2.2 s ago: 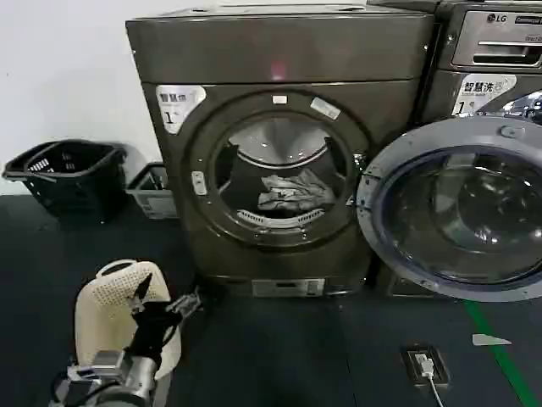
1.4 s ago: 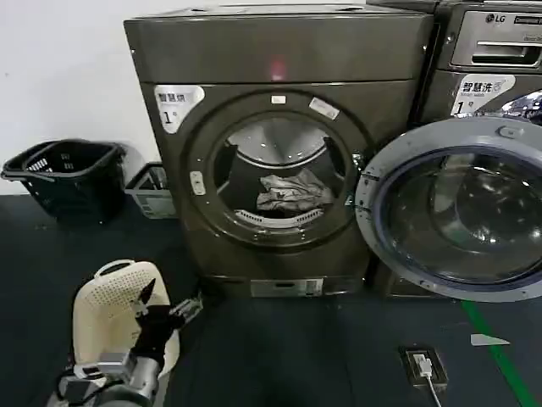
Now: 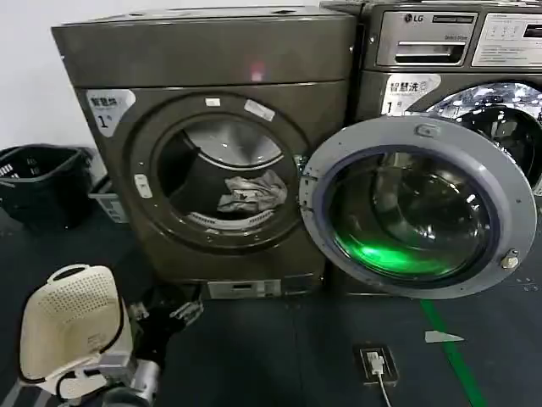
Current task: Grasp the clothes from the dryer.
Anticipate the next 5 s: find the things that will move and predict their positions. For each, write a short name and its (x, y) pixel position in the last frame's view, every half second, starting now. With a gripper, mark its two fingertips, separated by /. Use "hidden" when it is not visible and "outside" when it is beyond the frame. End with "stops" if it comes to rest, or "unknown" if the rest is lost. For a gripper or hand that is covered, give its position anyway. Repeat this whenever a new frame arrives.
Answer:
crumpled grey garment: (253, 192) (245, 192) (241, 192) (241, 194) (239, 198) (237, 203) (239, 208) (238, 213) (238, 221) (239, 229) (239, 239)
black two-finger gripper: (151, 286)/(200, 282) (152, 283)/(200, 280) (153, 281)/(200, 279) (154, 280)/(199, 278) (155, 278)/(200, 277) (154, 277)/(199, 276) (155, 276)/(198, 276) (154, 276)/(199, 275) (153, 275)/(198, 274) stops

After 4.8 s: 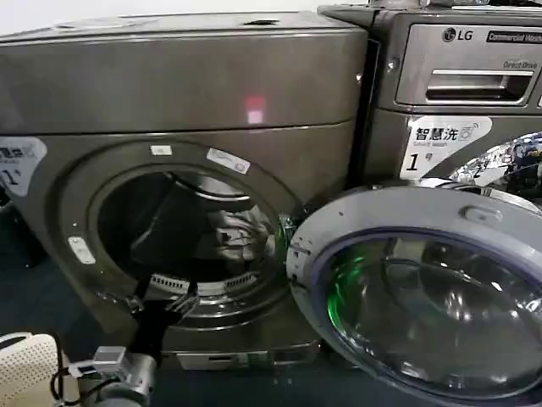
crumpled grey garment: (240, 235) (238, 244) (235, 256) (235, 263) (234, 271) stops
black two-finger gripper: (151, 274)/(196, 274) (149, 274)/(195, 273) (147, 273)/(194, 272) (151, 264)/(196, 264) (155, 255)/(198, 255) (174, 221)/(212, 224) (189, 205)/(224, 210) (195, 218)/(228, 222) (202, 243)/(231, 242) (208, 260)/(235, 252) (216, 266)/(236, 257)

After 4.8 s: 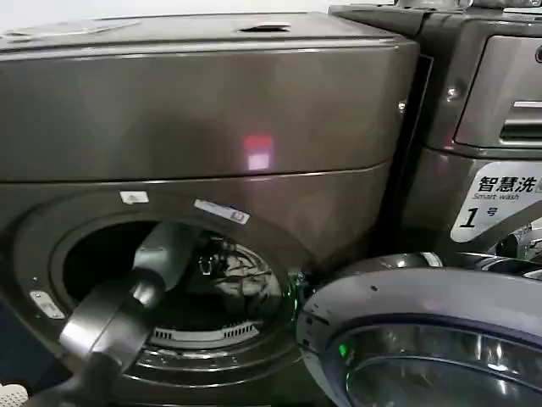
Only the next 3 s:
crumpled grey garment: (234, 272) (236, 273) (237, 272) (235, 270) (220, 263) (216, 258) (212, 258)
black two-finger gripper: (213, 267)/(238, 257) (219, 264)/(233, 258) (222, 256)/(229, 253) (220, 241)/(226, 239) (210, 229)/(216, 229) (201, 228)/(207, 228) (196, 230)/(202, 230)

